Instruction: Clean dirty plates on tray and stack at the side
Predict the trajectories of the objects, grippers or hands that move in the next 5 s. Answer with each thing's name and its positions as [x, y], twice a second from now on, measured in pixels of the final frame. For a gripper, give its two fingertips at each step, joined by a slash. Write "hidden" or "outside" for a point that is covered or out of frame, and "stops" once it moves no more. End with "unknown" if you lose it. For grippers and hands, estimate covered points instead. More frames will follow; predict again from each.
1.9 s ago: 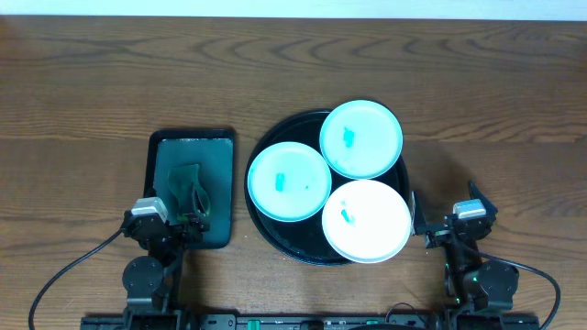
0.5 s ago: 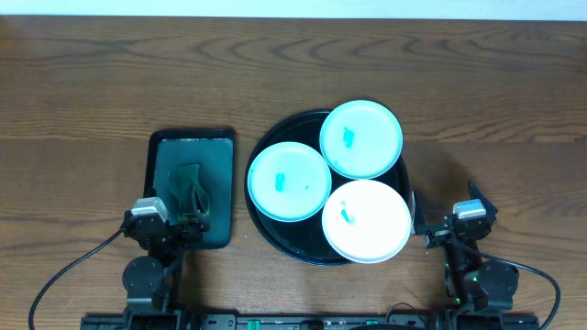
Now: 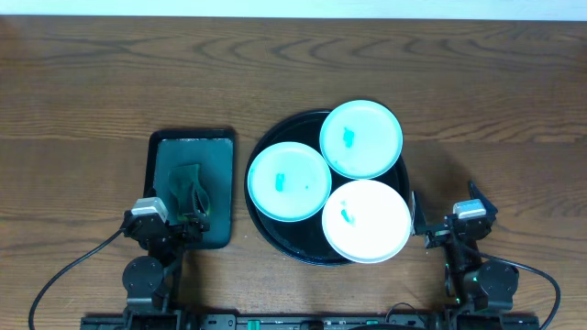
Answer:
robot's left gripper: [154, 191]/[192, 185] [154, 190]/[191, 185] [165, 189]/[201, 185] [167, 162]/[205, 149] [178, 160]/[214, 147] stops
robot's right gripper: [414, 191]/[465, 182] [414, 191]/[465, 182] [415, 191]/[465, 182] [415, 191]/[466, 182] [416, 190]/[467, 181] [394, 202]/[439, 181] [392, 151]/[430, 140] [343, 160]/[378, 156] [321, 153]/[356, 146] [340, 152]/[385, 158] [323, 159]/[363, 156]

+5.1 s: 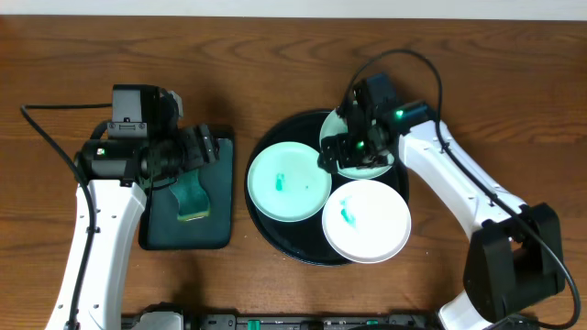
mint green plate: [289, 182] [289, 182] [289, 182] [289, 182] [289, 182] [289, 182] [286, 183] [279, 185] stops
robot's left gripper: [179, 157]/[215, 144] [179, 157]/[215, 144] [179, 157]/[215, 144] [179, 157]/[215, 144] [179, 157]/[215, 144] [179, 157]/[215, 144] [179, 157]/[215, 144] [189, 154]/[203, 149] [156, 175]/[173, 168] [182, 199]/[201, 191] [192, 191]/[194, 190]
robot's right gripper: [319, 163]/[352, 160] [311, 181]/[336, 178] [306, 181]/[327, 180] [306, 178]/[327, 178] [310, 171]/[331, 170] [319, 173]/[339, 172] [315, 180]/[323, 179] [317, 181]/[317, 181] [317, 181]/[317, 181] [317, 182]/[317, 182] [318, 186]/[318, 186]

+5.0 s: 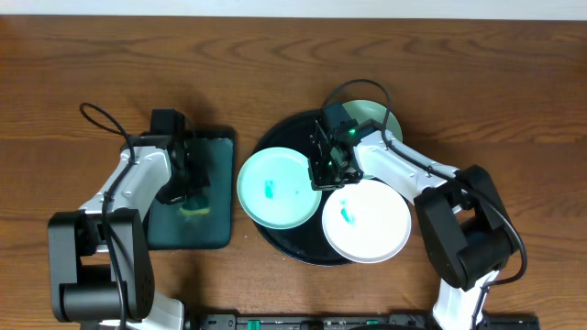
green and yellow sponge: [192, 188] [190, 175] [169, 145] [169, 144] [170, 145] [180, 155] [211, 181] [242, 187] [266, 194] [289, 196] [285, 195]
robot's left gripper: [192, 191]/[194, 190] [188, 172]/[190, 171] [167, 152]/[170, 151] [167, 151]/[170, 150] [167, 150]/[170, 150] [175, 167]/[178, 167] [211, 179]/[213, 178] [255, 192]/[257, 191] [261, 193]/[262, 192] [297, 202]/[299, 201] [303, 195]/[305, 194]

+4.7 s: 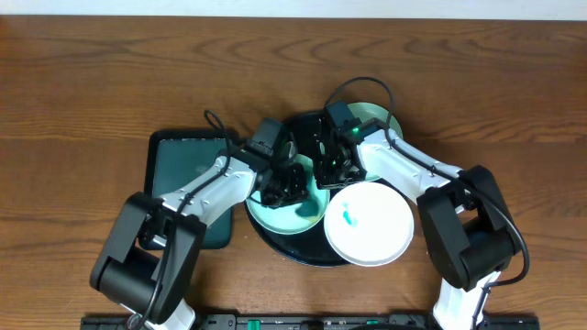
mint green plate: [288, 193] [285, 191] [280, 190] [277, 188] [281, 192] [283, 194] [283, 194] [283, 193] [281, 194] [279, 200] [276, 195]
mint green plate: [361, 142] [363, 147] [362, 152] [361, 157] [361, 154] [361, 152] [361, 151] [363, 153] [362, 155] [356, 153] [356, 159]
white plate: [369, 224] [362, 229] [354, 234] [347, 239] [355, 236] [360, 234] [361, 233] [360, 235] [358, 237] [358, 236] [349, 241]
green and yellow sponge: [300, 195] [275, 195] [258, 191] [250, 187] [269, 192] [279, 192] [284, 187] [291, 182] [291, 185] [279, 192] [263, 185]
round black tray: [326, 189] [324, 190] [319, 192] [314, 193] [319, 193] [321, 193] [321, 193] [321, 194] [320, 195] [317, 197] [313, 197]
robot's left gripper: [307, 197]/[309, 197] [289, 197]/[290, 196] [242, 200]/[244, 199] [244, 183]/[246, 183] [272, 183]/[274, 183] [282, 195]/[283, 196] [292, 188]/[294, 188] [305, 178]/[307, 178] [299, 188]/[301, 187] [279, 197]/[281, 197] [249, 189]/[251, 189]
robot's right gripper: [323, 183]/[323, 183] [323, 184]/[323, 184] [316, 189]/[316, 189] [316, 190]/[316, 190] [318, 190]/[318, 190] [320, 190]/[320, 190] [321, 190]/[321, 190] [322, 191]/[322, 191] [322, 191]/[322, 191] [318, 193]/[318, 193] [316, 195]/[316, 195]

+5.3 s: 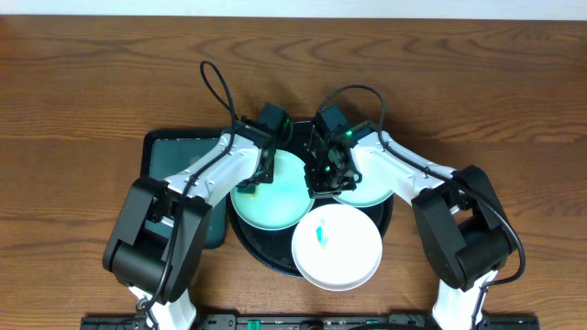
mint green plate: [272, 189] [271, 182] [271, 181] [272, 186] [277, 200] [279, 193] [279, 188] stops
white plate: [337, 247] [324, 250] [323, 250] [328, 252] [344, 258] stops
green and yellow sponge: [254, 171] [262, 162] hidden [267, 122] [267, 121] [229, 110] [192, 172] [190, 180] [189, 188] [187, 195] [187, 195]
robot's left gripper: [240, 173]/[242, 173] [244, 158]/[246, 159] [248, 151]/[250, 152] [244, 128]/[246, 128] [243, 128]/[244, 128] [211, 136]/[214, 136] [186, 174]/[188, 174] [168, 194]/[196, 183] [172, 193]/[203, 181] stops
robot's right gripper: [314, 195]/[314, 195] [313, 194]/[313, 194] [313, 195]/[313, 195] [314, 195]/[314, 195] [319, 197]/[319, 197] [318, 179]/[318, 179] [316, 170]/[316, 170] [309, 165]/[309, 165] [320, 156]/[327, 156] [294, 165]/[308, 159] [301, 169]/[315, 163]

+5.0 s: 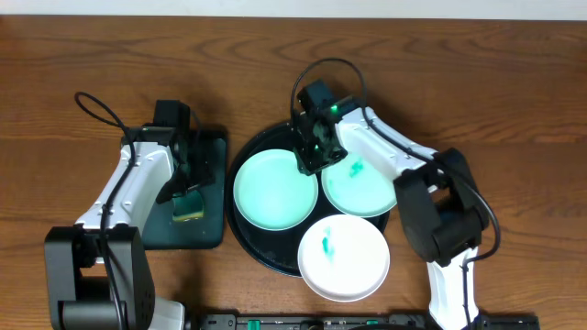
mint green plate: [275, 190] [276, 191] [282, 186] [285, 153] [290, 140] [299, 150] hidden hidden [308, 135] [359, 131] [423, 126]
robot's right gripper: [301, 169]/[315, 163] [305, 168]/[305, 168] [317, 174]/[317, 174] [322, 143]/[322, 143] [328, 134]/[328, 134] [335, 135]/[335, 135] [327, 128]/[327, 128] [324, 117]/[324, 117] [324, 115]/[324, 115] [316, 124]/[316, 124] [430, 98]/[430, 98]

